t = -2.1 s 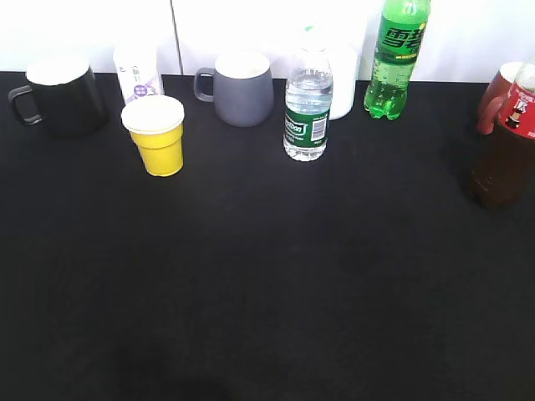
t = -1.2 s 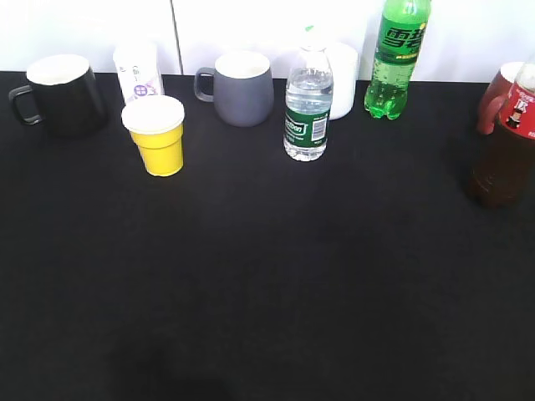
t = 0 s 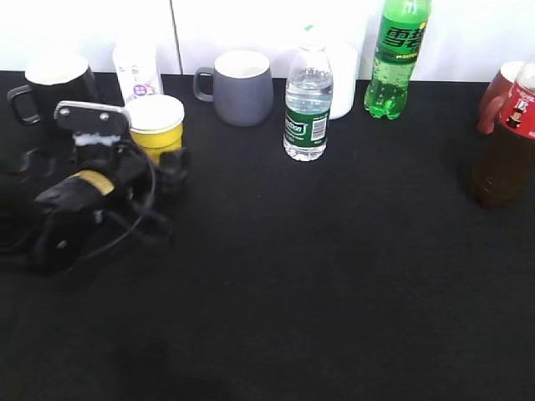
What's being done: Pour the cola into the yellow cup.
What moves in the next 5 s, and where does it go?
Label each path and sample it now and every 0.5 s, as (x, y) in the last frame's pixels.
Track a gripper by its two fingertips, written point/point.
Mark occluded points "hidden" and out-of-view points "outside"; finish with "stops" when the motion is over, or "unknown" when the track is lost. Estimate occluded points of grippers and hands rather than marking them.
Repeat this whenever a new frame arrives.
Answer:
yellow paper cup: (155, 135) (152, 121) (195, 152) (210, 165) (210, 165) (210, 165) (210, 165) (211, 165) (252, 164) (344, 155) (365, 152)
cola bottle with red label: (520, 128) (520, 128) (520, 128) (520, 128) (520, 128) (520, 128) (518, 126) (514, 122) (508, 101) (500, 70) (489, 82)
robot's left gripper: (142, 151)/(186, 156) (157, 141)/(185, 145) (233, 180)/(254, 205) (234, 180)/(254, 205) (234, 180)/(254, 204) (233, 181)/(253, 205) (233, 181)/(253, 205) (233, 181)/(253, 205) (251, 168)/(270, 194) (355, 168)/(379, 198) (364, 172)/(388, 201)
robot's right gripper: outside outside outside outside/(533, 26) (510, 167)/outside (495, 160)/outside (474, 149)/(521, 153) (482, 141)/(512, 144) (462, 117)/(494, 111) (461, 97)/(494, 74) (487, 87)/(515, 53)

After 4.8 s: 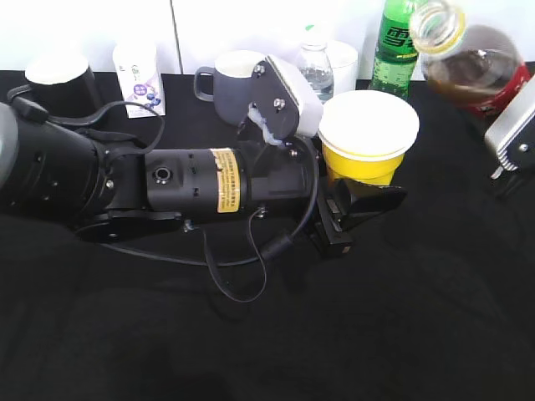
yellow paper cup: (366, 150) (362, 155) (360, 158) (360, 158) (360, 159) (360, 159) (361, 160) (361, 160) (363, 159) (216, 109) (90, 104)
cola bottle with red label: (488, 80) (491, 85) (494, 85) (495, 77) (496, 69) (501, 58) (509, 45) (517, 33) stops
robot's left gripper: (370, 166)/(395, 197) (360, 175)/(385, 204) (360, 176)/(384, 205) (360, 176)/(384, 205) (359, 177)/(384, 206) (359, 177)/(383, 207) (358, 179)/(382, 208) (361, 178)/(385, 207) (363, 177)/(387, 206) (232, 126)/(255, 146) (117, 124)/(144, 137)
robot's right gripper: (468, 101)/(496, 68) (494, 84)/(518, 49) (500, 83)/(518, 47) (508, 54)/(526, 17) (512, 53)/(527, 16) (512, 53)/(527, 16) (512, 52)/(529, 15) (480, 52)/(514, 40) (482, 47)/(514, 42) stops

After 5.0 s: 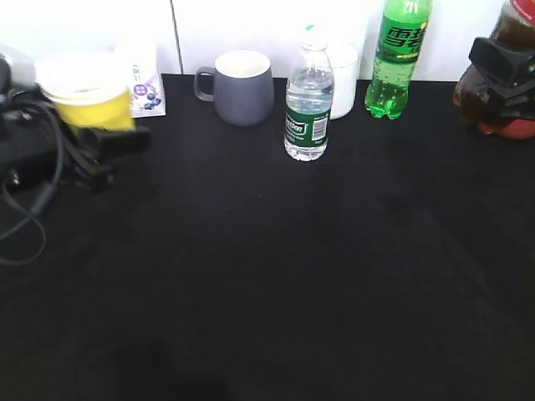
yellow paper cup: (90, 104) (120, 119) (143, 130) stops
cola bottle with red label: (520, 33) (521, 33) (517, 40) (497, 73) (487, 93) (488, 98) (489, 104) (489, 107) stops
robot's left gripper: (117, 124)/(144, 137) (138, 134)/(163, 141) (151, 143)/(176, 152) (101, 177)/(138, 187) (50, 75)/(94, 97) (51, 75)/(94, 97) (54, 87)/(96, 109) (54, 91)/(96, 113) outside/(16, 145) outside outside
robot's right gripper: (482, 46)/(514, 42) (483, 45)/(515, 41) (484, 46)/(516, 43) (480, 64)/(511, 62) (429, 117)/(456, 114) (424, 146)/(466, 142) (443, 169)/(489, 167) (447, 180)/(497, 176) (527, 177)/outside outside outside

